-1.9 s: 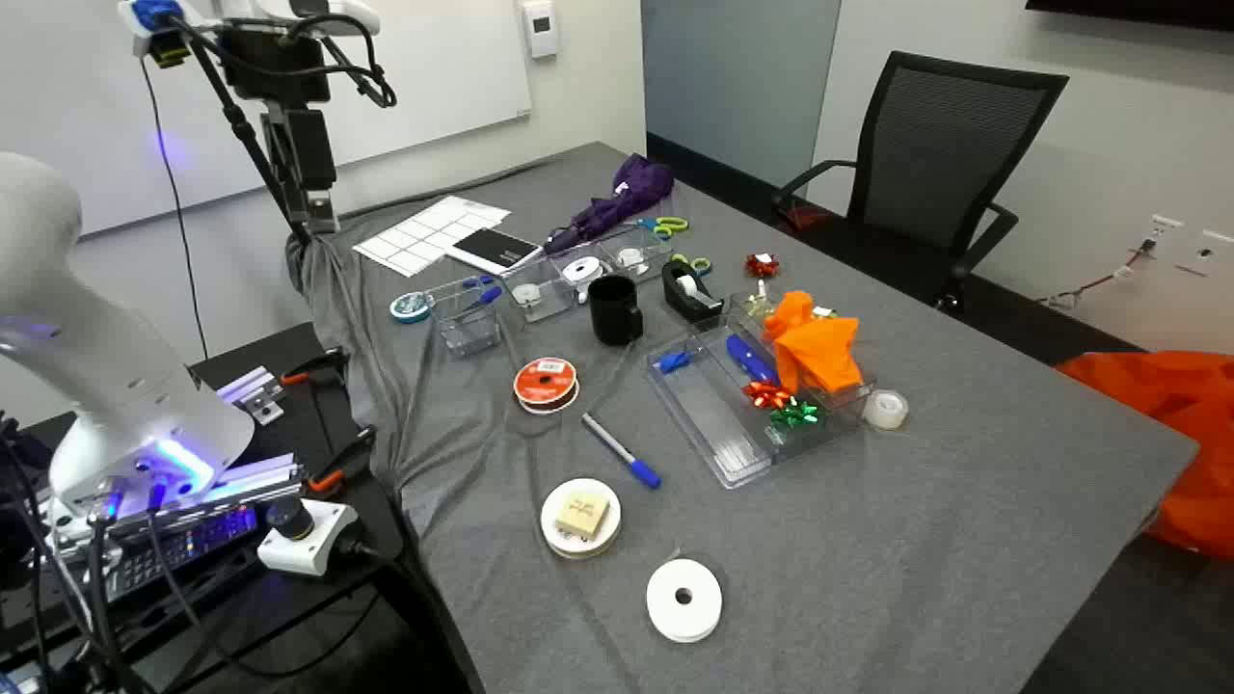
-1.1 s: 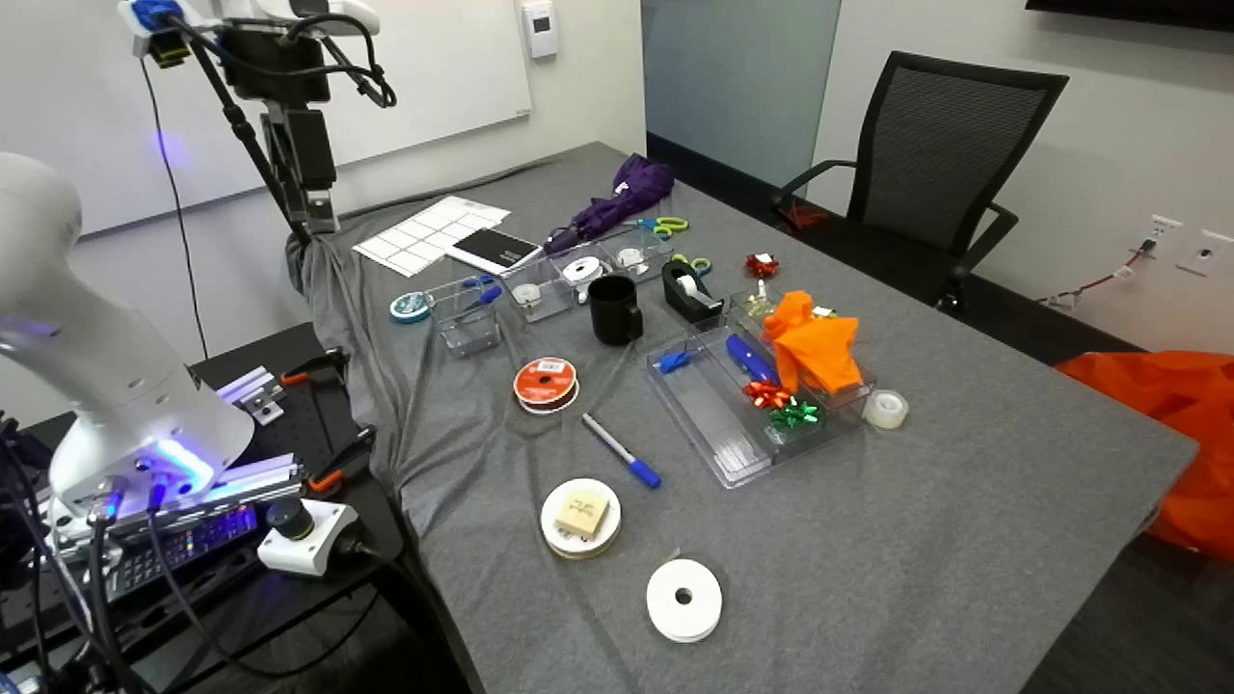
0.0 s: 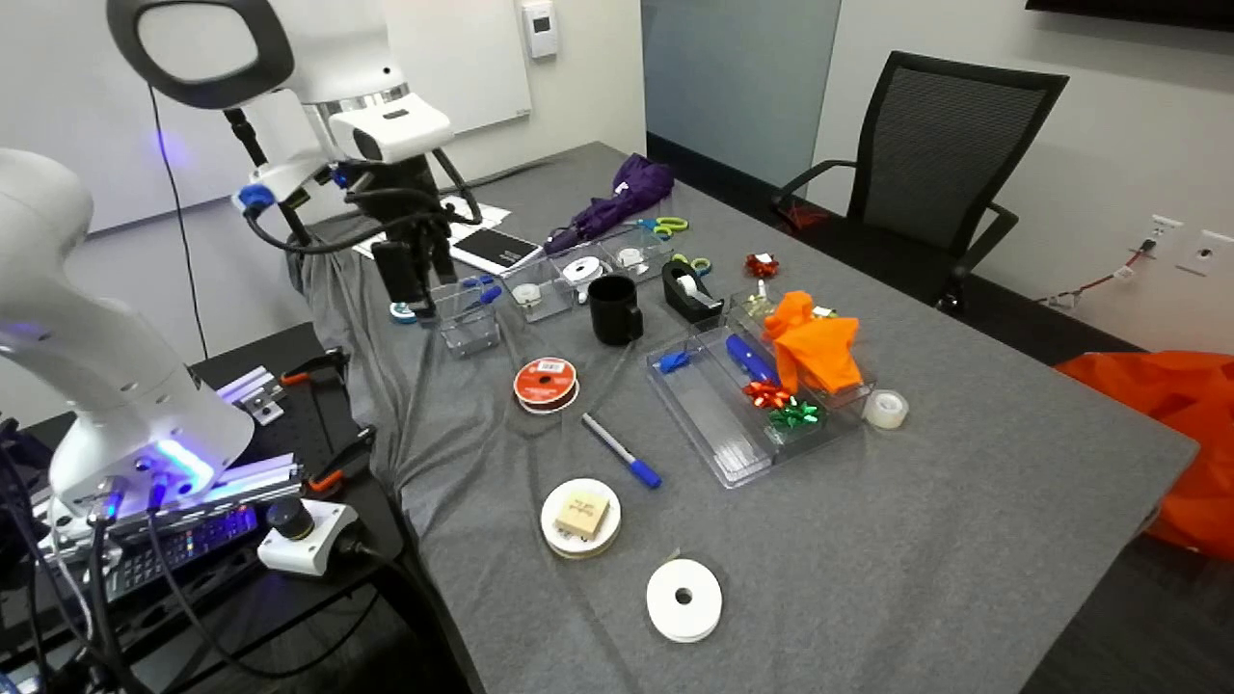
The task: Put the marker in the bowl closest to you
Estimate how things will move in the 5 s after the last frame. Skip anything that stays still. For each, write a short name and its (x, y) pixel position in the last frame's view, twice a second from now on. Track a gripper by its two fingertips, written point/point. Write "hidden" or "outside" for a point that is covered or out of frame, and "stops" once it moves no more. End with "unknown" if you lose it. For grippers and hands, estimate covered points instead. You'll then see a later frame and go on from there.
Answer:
gripper: (437, 322)/(451, 283) (533, 358)/(558, 313) (540, 356)/(566, 310) (561, 355)/(590, 304) (604, 399)/(638, 355) (615, 456)/(649, 413) (623, 478)/(659, 437) (628, 488)/(657, 457) (645, 479)/(657, 465) (638, 487)/(669, 453) (633, 492)/(671, 450)

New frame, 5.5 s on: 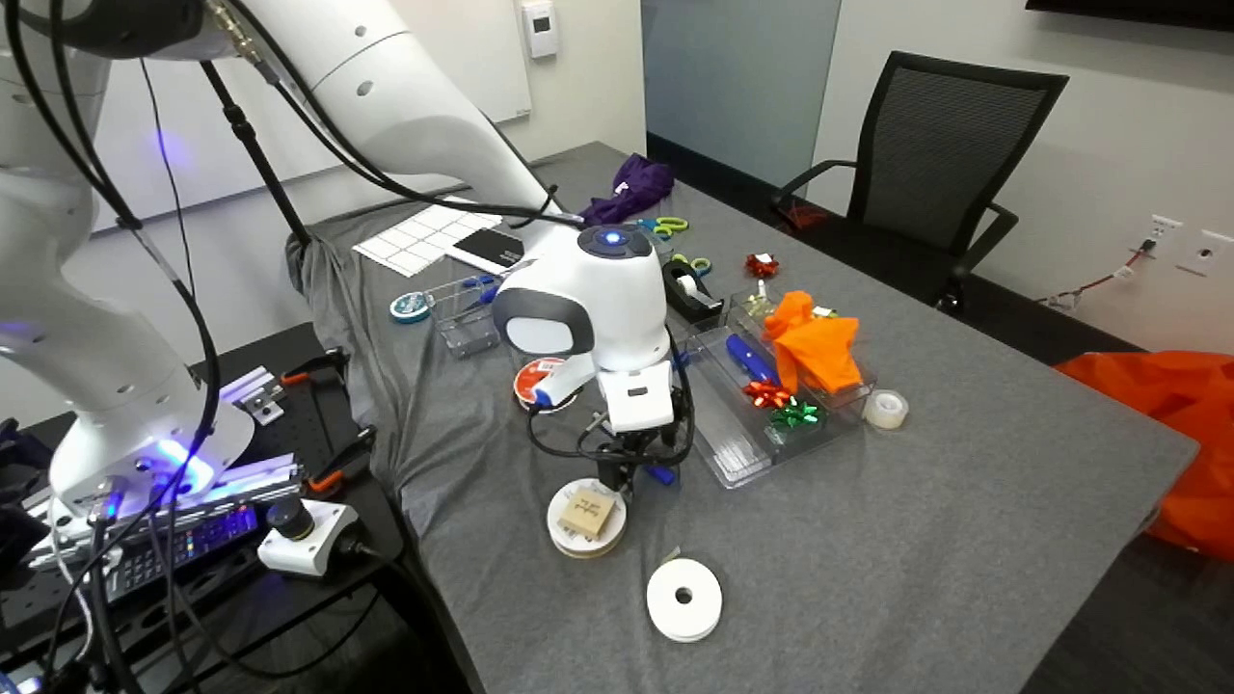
gray marker with blue cap: (632, 449) (632, 449) (629, 452) (627, 456) (621, 459) (619, 454) (610, 430) (602, 406) (578, 363) (558, 294) (551, 237)
gripper: (631, 496)/(668, 453) (629, 499)/(665, 455) (635, 494)/(661, 462) (648, 482)/(654, 475) (652, 481)/(660, 472) (647, 490)/(658, 477) (649, 488)/(657, 479) (649, 454)/(656, 443) (618, 392)/(625, 381) (603, 296)/(607, 286) (592, 238)/(594, 228)

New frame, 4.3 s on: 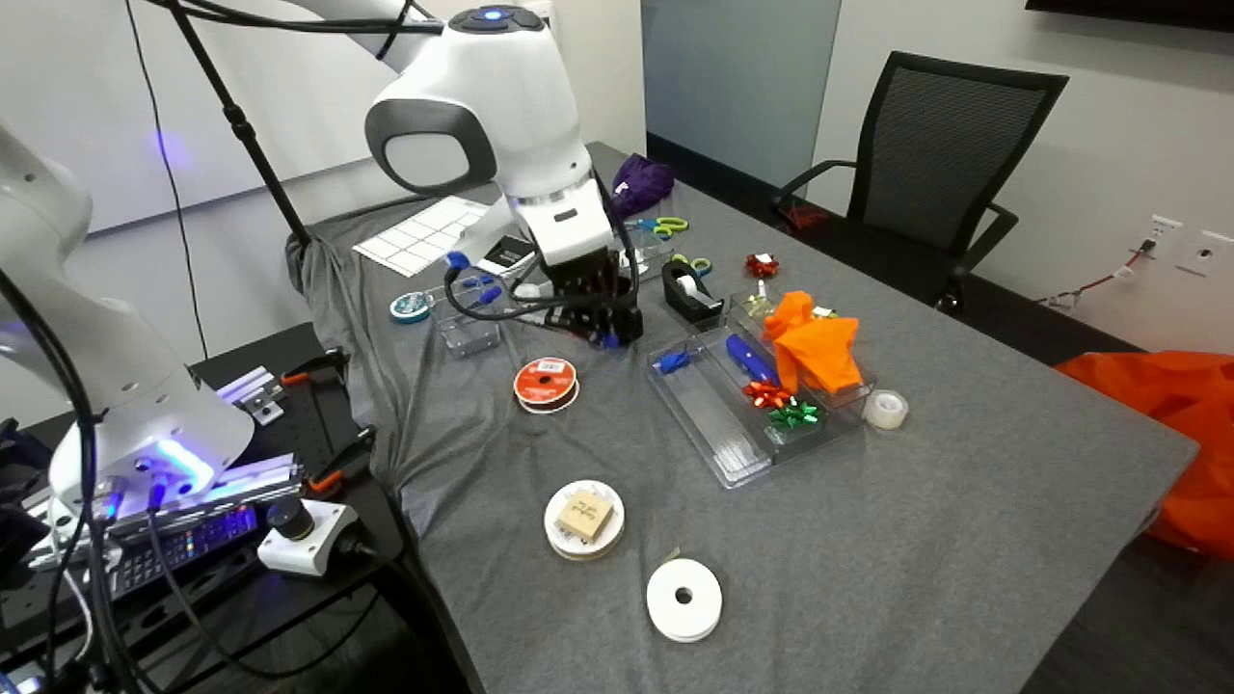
gray marker with blue cap: (563, 330) (553, 253) (550, 235) (531, 240) (519, 240) (509, 240) (499, 239) (478, 272) (457, 305) (442, 318) (416, 343)
gripper: (601, 348)/(607, 338) (597, 248)/(600, 238) (591, 239)/(593, 229) (568, 235)/(567, 226) (539, 207)/(536, 200) (521, 207)/(517, 201) (530, 212)/(526, 207) (527, 253)/(524, 247) (502, 296)/(501, 290) (494, 313)/(493, 307) (467, 347)/(466, 340)

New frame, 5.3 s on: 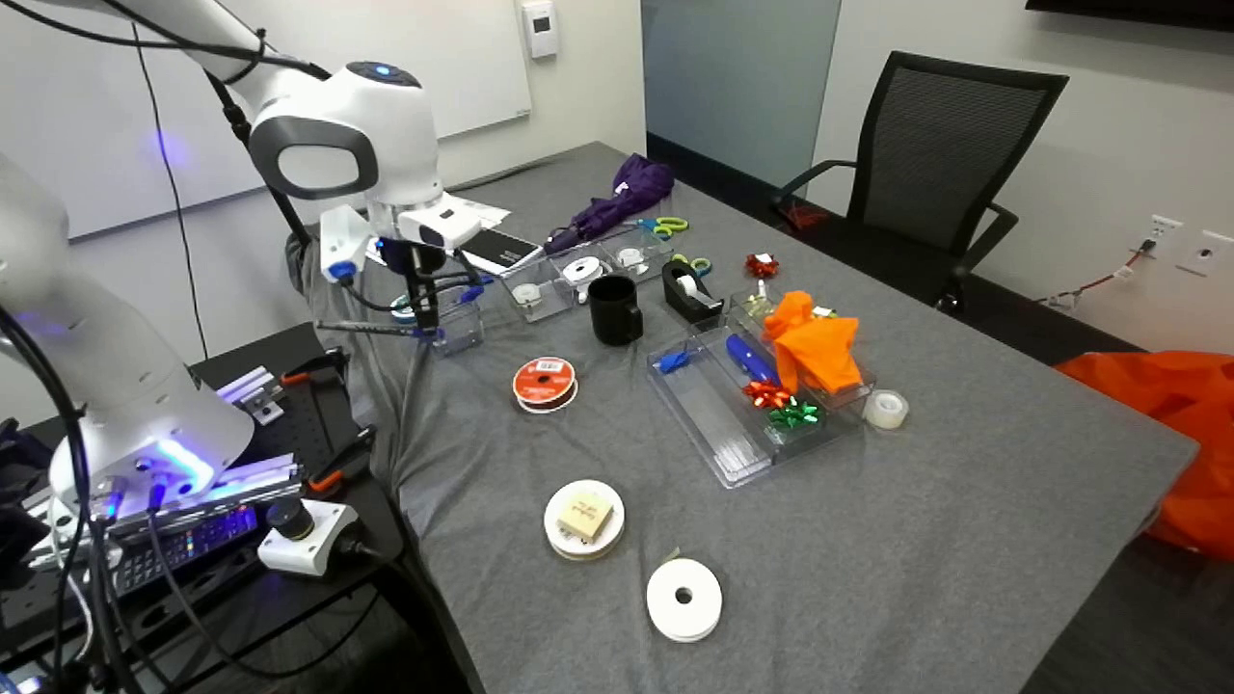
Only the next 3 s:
gray marker with blue cap: (380, 330) (364, 258) (389, 260) (410, 275) (422, 283) (447, 298) (438, 314)
gripper: (434, 339)/(432, 332) (418, 276)/(418, 269) (436, 284)/(437, 278) (453, 300)/(453, 294) (461, 300)/(460, 294) (460, 311)/(458, 293) (452, 320)/(442, 292)

